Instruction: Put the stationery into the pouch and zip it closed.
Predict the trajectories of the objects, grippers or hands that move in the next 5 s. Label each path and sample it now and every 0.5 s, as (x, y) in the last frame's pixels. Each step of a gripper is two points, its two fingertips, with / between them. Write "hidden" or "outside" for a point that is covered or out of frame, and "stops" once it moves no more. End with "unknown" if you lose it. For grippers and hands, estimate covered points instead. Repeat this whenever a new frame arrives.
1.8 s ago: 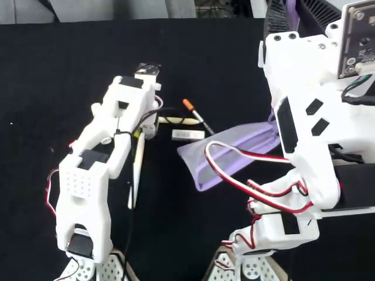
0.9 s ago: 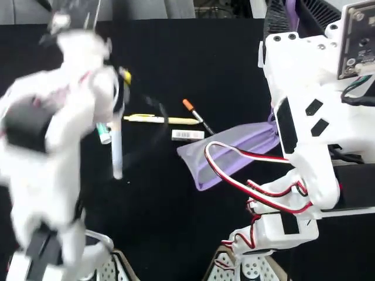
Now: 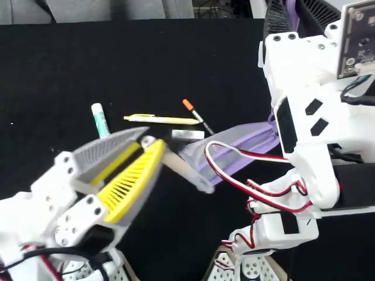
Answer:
purple mesh pouch: (230, 152) (231, 148) (227, 130) (227, 145) (227, 151) (226, 153) (226, 154) (226, 156) (226, 158) (226, 162) (226, 163)
cream and white pen: (179, 166) (202, 148) (212, 139) (220, 148) hidden hidden hidden hidden hidden hidden hidden
yellow pen: (162, 119) (162, 119) (162, 119) (162, 119) (162, 119) (162, 119) (162, 119) (162, 119) (160, 121) (154, 126) (146, 118)
white eraser with barcode: (188, 135) (188, 135) (188, 135) (188, 135) (188, 135) (188, 135) (188, 135) (188, 135) (187, 138) (184, 147) (182, 153)
left gripper: (148, 128)/(162, 140) (178, 118)/(191, 129) (194, 124)/(205, 133) (196, 135)/(207, 144) (155, 118)/(170, 125) (104, 94)/(124, 98) (87, 90)/(108, 93) (113, 113)/(129, 113) (123, 121)/(135, 117) (126, 121)/(136, 117) (124, 105)/(132, 101)
right gripper: (280, 0)/(292, 0) (280, 0)/(292, 0) (280, 0)/(292, 0) (280, 0)/(292, 0) (271, 0)/(284, 0) (261, 0)/(274, 0) (254, 0)/(268, 0) stops

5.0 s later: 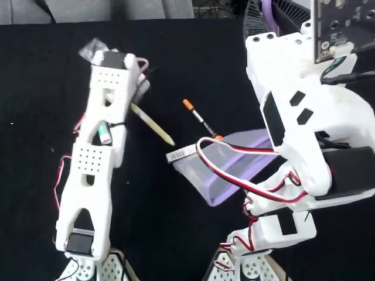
purple mesh pouch: (226, 163) (226, 163) (221, 155) (216, 147) (211, 139) (208, 170) (207, 201) (201, 186) (204, 168) (217, 169) (207, 176)
cream and white pen: hidden hidden hidden hidden (196, 149) (199, 184) (199, 221) (190, 219) (192, 203) (204, 195) (212, 208)
yellow pen: (146, 118) (132, 71) (108, 77) (84, 82) (60, 87) (65, 89) (66, 90) (66, 90) (81, 92) (105, 95) (79, 116)
left gripper: (124, 105)/(132, 101) (111, 49)/(120, 43) (84, 50)/(96, 45) (56, 52)/(72, 48) (29, 54)/(49, 50) (33, 55)/(51, 49) (35, 55)/(52, 49) (35, 55)/(52, 49) (49, 56)/(65, 51) (73, 57)/(88, 53) (46, 78)/(57, 73)
right gripper: (254, 0)/(267, 0) (254, 0)/(267, 0) (240, 0)/(254, 0) (227, 0)/(242, 0) (213, 0)/(230, 0) (235, 9)/(259, 12) (236, 16)/(261, 16) (207, 7)/(225, 7) (187, 0)/(201, 0) (180, 0)/(193, 0) (194, 0)/(210, 0)

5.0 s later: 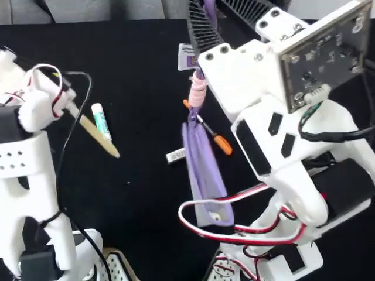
purple mesh pouch: (207, 176) (224, 162) (194, 159) (192, 150) (200, 141) (199, 158) (223, 160) (253, 167) (225, 148) (192, 156) (195, 165)
cream and white pen: (212, 208) (232, 199) (210, 175) hidden (221, 147) hidden hidden (266, 189) (243, 179) (212, 167) hidden
yellow pen: (79, 116) (84, 124) (87, 129) stops
left gripper: (46, 78)/(57, 73) (55, 90)/(66, 84) (59, 96)/(69, 90) stops
right gripper: (194, 0)/(210, 0) (228, 0)/(244, 0) (179, 8)/(193, 4) (171, 5)/(186, 2) (204, 14)/(221, 10) (208, 74)/(225, 67) (252, 44)/(272, 40) (294, 0)/(317, 0) (232, 0)/(251, 0) (181, 27)/(196, 21) (224, 74)/(243, 65)

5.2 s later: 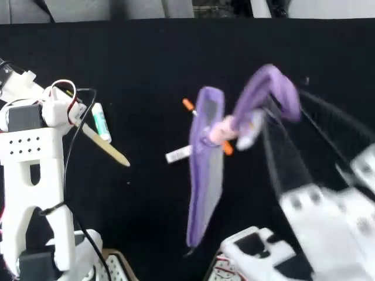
purple mesh pouch: (206, 165) (201, 196) (181, 194) (170, 196) stops
cream and white pen: hidden (206, 178) (194, 212) (185, 218) stops
yellow pen: (89, 131) (89, 131) (89, 126) (83, 102) (93, 90) (135, 105) (157, 136) (171, 171) stops
left gripper: (59, 97)/(69, 91) (59, 97)/(69, 91) (59, 95)/(70, 89) (54, 79)/(65, 72) (61, 66)/(75, 61) (114, 77)/(129, 76) (137, 84)/(158, 87) (107, 62)/(136, 59) (61, 36)/(88, 24) (96, 61)/(120, 56) (144, 91)/(164, 88)
right gripper: (265, 97)/(287, 87) (255, 138)/(274, 131) (252, 153)/(270, 147) (247, 173)/(262, 168) (246, 174)/(262, 169) (246, 174)/(262, 169) (246, 174)/(262, 170) (246, 174)/(262, 170) (246, 174)/(262, 170) (242, 172)/(258, 167) (241, 167)/(256, 162)

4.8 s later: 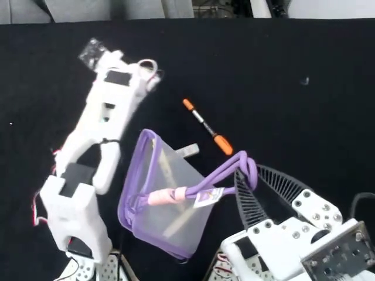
purple mesh pouch: (164, 197) (175, 197) (171, 197) (170, 197) stops
yellow pen: (166, 170) (179, 172) (175, 172) stops
orange and black marker: (207, 127) (207, 127) (207, 127) (207, 127) (210, 126) (195, 107) (132, 76) (75, 52) (54, 96) (63, 126) (100, 134)
left gripper: (129, 85)/(149, 83) (166, 100)/(186, 95) (178, 112)/(195, 102) (186, 113)/(195, 106) (187, 112)/(195, 106) (170, 93)/(178, 86) (98, 49)/(107, 43) (31, 13)/(40, 7) (0, 51)/(5, 45) (6, 94)/(16, 84) (53, 105)/(70, 100)
right gripper: (237, 169)/(252, 163) (247, 163)/(261, 159) (246, 163)/(261, 159) (249, 171)/(265, 167) (246, 169)/(261, 166) stops

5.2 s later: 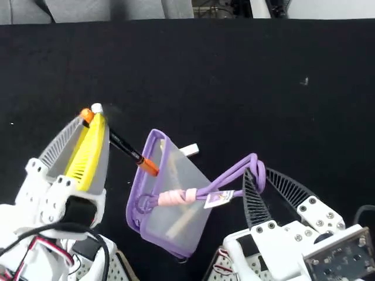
purple mesh pouch: (168, 196) (168, 197) (167, 198) (166, 199) (166, 199) (166, 199) (168, 199) (173, 200) (173, 199) (176, 190) (178, 184)
cream and white pen: (186, 218) (187, 218) (187, 219) (188, 220) (188, 220) (187, 220) (189, 219) (192, 219) (192, 218) (194, 212) (197, 205)
yellow pen: (172, 171) (173, 171) (173, 172) (173, 172) (173, 172) (173, 172) (175, 173) (178, 174) (178, 174) (181, 164) (180, 157)
orange and black marker: (121, 144) (138, 154) (155, 164) (172, 173) (172, 173) (172, 173) (173, 174) (175, 177) (176, 177) (179, 170) (176, 162)
left gripper: (82, 114)/(100, 113) (75, 100)/(95, 97) (69, 86)/(89, 82) (62, 72)/(84, 66) (64, 77)/(85, 70) (101, 100)/(121, 97) (149, 129)/(168, 132) (169, 144)/(184, 152) (174, 146)/(188, 154) (176, 147)/(186, 159) (176, 147)/(184, 160)
right gripper: (246, 170)/(261, 166) (246, 172)/(262, 168) (247, 174)/(263, 170) (248, 176)/(264, 172) (247, 177)/(263, 172) (246, 177)/(262, 172) (247, 171)/(262, 167) (250, 157)/(264, 154) stops

